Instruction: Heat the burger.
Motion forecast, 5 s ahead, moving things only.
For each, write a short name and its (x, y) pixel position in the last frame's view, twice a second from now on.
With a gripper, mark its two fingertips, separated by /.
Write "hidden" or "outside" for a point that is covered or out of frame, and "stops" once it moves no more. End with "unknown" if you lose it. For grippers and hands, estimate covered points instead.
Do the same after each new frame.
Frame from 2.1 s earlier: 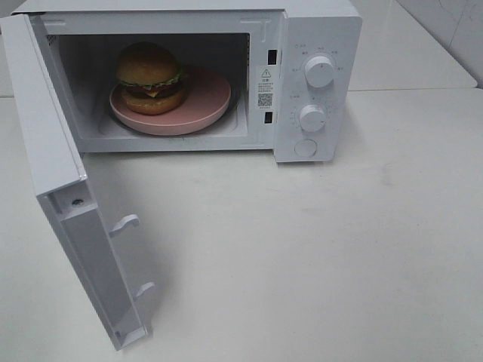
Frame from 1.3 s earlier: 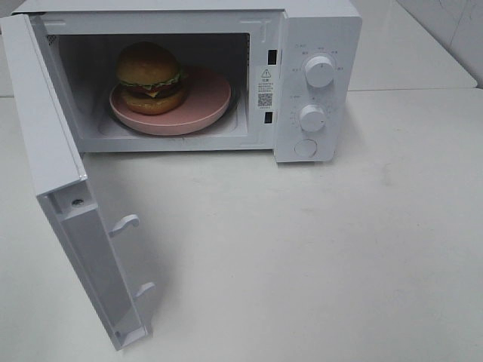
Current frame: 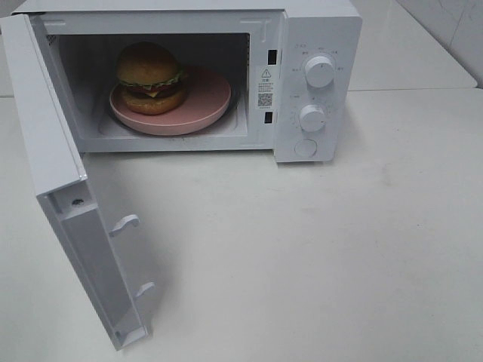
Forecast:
white microwave door: (69, 177) (69, 177) (69, 177) (69, 177) (69, 177) (74, 175) (102, 156) (143, 128) (151, 112) (154, 100) (154, 96)
left gripper: outside outside outside outside outside (30, 139)/(36, 146) (64, 124)/(70, 130) (119, 100)/(127, 103) (154, 79)/(162, 81) (163, 65)/(171, 66) (188, 65)/(196, 66)

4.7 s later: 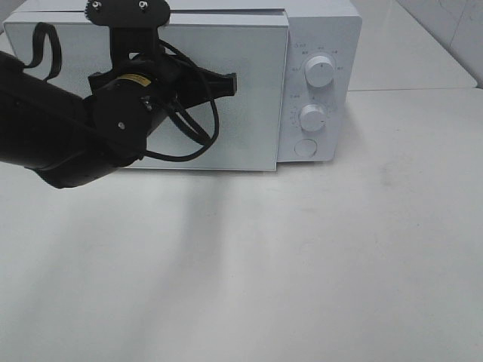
left gripper: (171, 64)/(180, 65) (198, 66)/(207, 66) (189, 72)/(197, 72) (172, 126)/(174, 132) (155, 180)/(151, 192) (76, 189)/(69, 202) outside outside outside outside outside

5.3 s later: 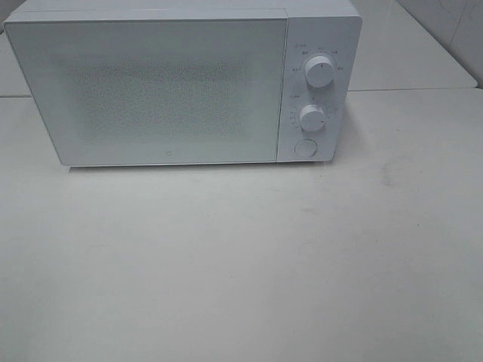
right gripper: outside outside outside outside outside (420, 101)/(453, 100) (384, 121)/(432, 120) (341, 139)/(404, 140) (309, 134)/(373, 135) (296, 126)/(359, 126) (291, 116)/(351, 118)

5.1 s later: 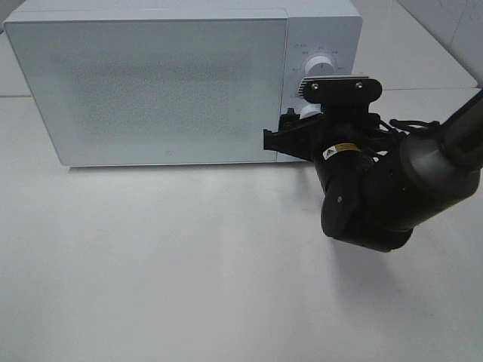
right gripper: (290, 115)/(349, 116) (285, 114)/(344, 115) (291, 114)/(337, 117) (296, 114)/(330, 119) (301, 113)/(324, 122) (304, 111)/(321, 126) (307, 108)/(318, 130) (311, 107)/(314, 131) (314, 106)/(310, 131) stops

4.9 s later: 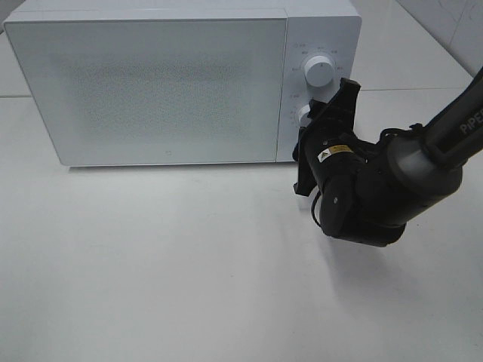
right gripper: (317, 106)/(307, 130) (316, 106)/(307, 130) (316, 105)/(305, 135) (317, 93)/(310, 144) (313, 109)/(308, 161) (308, 131)/(304, 179) (314, 153)/(313, 196) (370, 170)/(375, 204) (425, 188)/(437, 213) outside outside

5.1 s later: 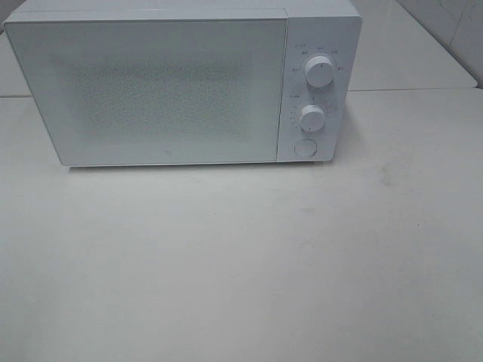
right gripper: outside outside outside outside outside (463, 54)/(476, 74) (429, 69)/(447, 104) (407, 101)/(448, 103) (360, 126)/(424, 129) (331, 148)/(396, 150) (324, 153)/(389, 155)

